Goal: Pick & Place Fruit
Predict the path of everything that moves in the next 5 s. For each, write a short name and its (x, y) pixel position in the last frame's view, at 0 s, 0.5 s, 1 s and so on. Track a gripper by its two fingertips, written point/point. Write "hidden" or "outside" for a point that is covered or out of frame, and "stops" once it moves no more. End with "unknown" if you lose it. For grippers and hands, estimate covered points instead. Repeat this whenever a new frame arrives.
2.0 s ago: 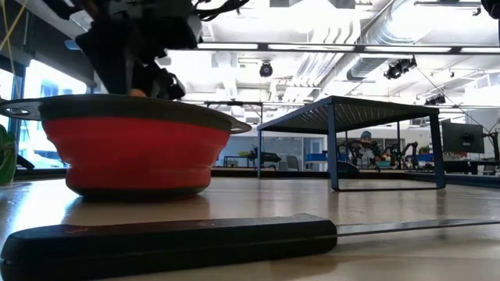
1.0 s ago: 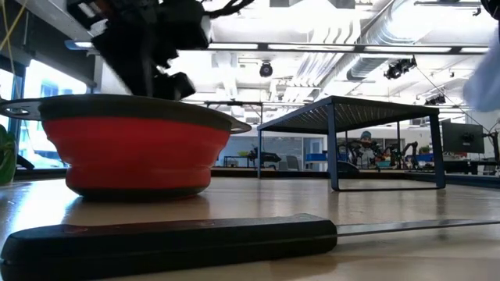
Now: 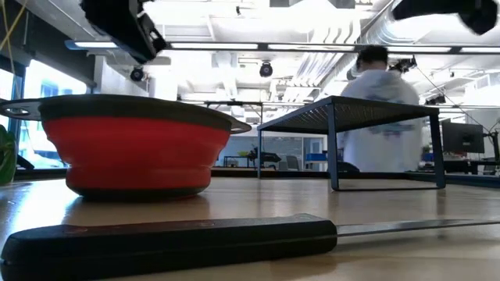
black metal mesh rack: (352, 142) (352, 142) (342, 143) (338, 144) stops
robot's left gripper: (154, 61)/(153, 60) (132, 20)/(131, 19) (128, 17)/(127, 16) (130, 24)/(129, 22) (120, 31)/(119, 30) (89, 50)/(88, 49) (76, 47)/(76, 46) (100, 52)/(99, 52) (89, 63)/(89, 63) (84, 68)/(84, 68) (77, 74)/(77, 74)
robot's right gripper: (392, 16)/(392, 16) (358, 82)/(358, 82) (319, 122)/(319, 122) (292, 118)/(292, 118) (287, 79)/(287, 79) (290, 76)/(291, 76) (278, 108)/(278, 108) (265, 97)/(265, 98) (240, 100)/(252, 122) (225, 74)/(241, 108) (229, 77)/(243, 101)

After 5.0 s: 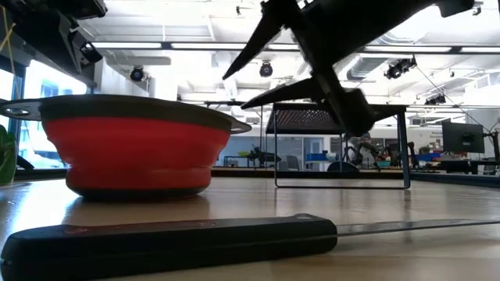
red collapsible colander: (131, 146) (131, 146) (138, 143) (145, 140) (143, 141) (134, 145) (130, 146) (130, 146) (128, 146) (123, 145) (119, 144)
robot's right gripper: (229, 77)/(243, 101) (183, 73)/(184, 73) (208, 96)/(208, 96) (215, 118)/(216, 118) (240, 124)/(240, 124) (238, 55)/(238, 55) (264, 61)/(272, 67) (225, 102)/(262, 124) (213, 134)/(240, 149) (222, 140)/(228, 143) (224, 143)/(226, 144)

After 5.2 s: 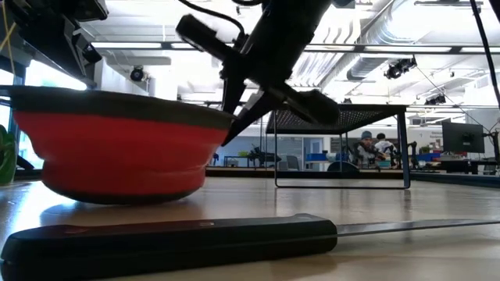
red collapsible colander: (118, 144) (141, 76) (192, 79) (243, 82) (286, 84) (295, 87) (304, 91) (307, 94) (306, 98) (304, 102) (304, 102)
robot's right gripper: (224, 139)/(226, 140) (233, 91)/(234, 92) (267, 40)/(268, 41) (289, 59)/(290, 60) (321, 86)/(322, 86) (339, 91)/(340, 91) (338, 91)/(338, 92) (332, 105)/(332, 105) (334, 107)/(335, 107) (332, 97)/(338, 101) (339, 51)/(346, 58)

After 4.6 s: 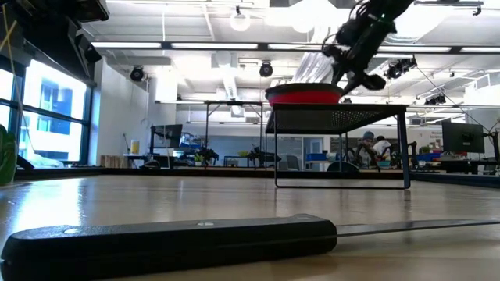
robot's left gripper: (86, 78)/(86, 78) (86, 78)/(86, 78) (96, 72)/(96, 72) (112, 58)/(112, 58) (112, 58)/(112, 58) (112, 58)/(112, 58) (111, 59)/(111, 59) (111, 59)/(111, 59) (111, 59)/(111, 59) (106, 64)/(106, 64) (104, 66)/(104, 66)
robot's right gripper: (332, 91)/(339, 96) (342, 34)/(346, 42) outside (316, 4)/(316, 5) outside outside outside outside outside (231, 95)/(222, 121) (269, 199)/(251, 198)

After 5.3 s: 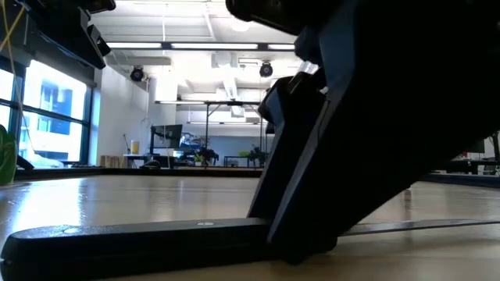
black-handled knife: (254, 243) (285, 232) (289, 233) (297, 55) (314, 17) (291, 66) hidden hidden hidden hidden hidden
robot's right gripper: (278, 234)/(258, 221) (278, 240)/(272, 233) (283, 235)/(276, 230) (282, 58)/(278, 65) (291, 13)/(291, 16) (292, 65)/(292, 65) (300, 86)/(300, 86) (304, 106)/(304, 105) (309, 108)/(310, 108) (313, 109)/(314, 108) (312, 62)/(313, 64)

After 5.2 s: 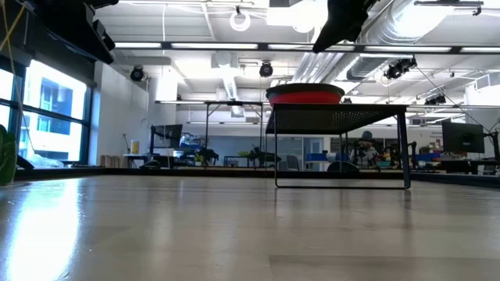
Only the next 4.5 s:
robot's left gripper: (112, 61)/(111, 61) (145, 34)/(145, 34) (138, 27)/(138, 27) (98, 5)/(98, 5) outside (76, 7)/(76, 7) (66, 30)/(66, 30) (57, 40)/(57, 40) (52, 48)/(52, 48) (55, 40)/(55, 40)
robot's right gripper: (315, 52)/(315, 52) (316, 47)/(316, 47) (320, 49)/(320, 49) (342, 26)/(342, 27) (345, 22)/(345, 23) (345, 23)/(345, 23) (345, 23)/(345, 23) (350, 11)/(350, 11) (368, 5)/(368, 6) outside

